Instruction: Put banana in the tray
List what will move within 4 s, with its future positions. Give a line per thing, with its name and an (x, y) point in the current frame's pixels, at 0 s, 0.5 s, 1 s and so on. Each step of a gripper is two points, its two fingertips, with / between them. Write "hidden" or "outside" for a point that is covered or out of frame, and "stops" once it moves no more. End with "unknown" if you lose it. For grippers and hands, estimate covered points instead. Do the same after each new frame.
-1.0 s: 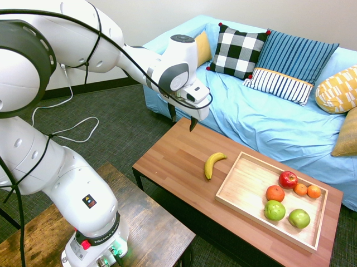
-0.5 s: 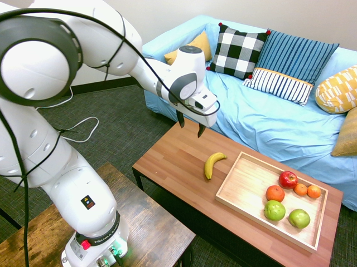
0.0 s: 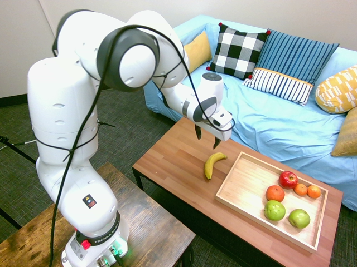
yellow banana: (213, 164) (213, 164) (213, 164) (212, 164) (210, 163) (220, 155) (237, 161) (247, 176) (248, 184)
gripper: (215, 147)/(201, 138) (218, 158)/(205, 149) (218, 164)/(206, 155) (216, 164)/(206, 156) (214, 162)/(207, 156) (222, 150)/(217, 147) (244, 157)/(240, 153) (253, 173)/(249, 169) (252, 181)/(248, 177)

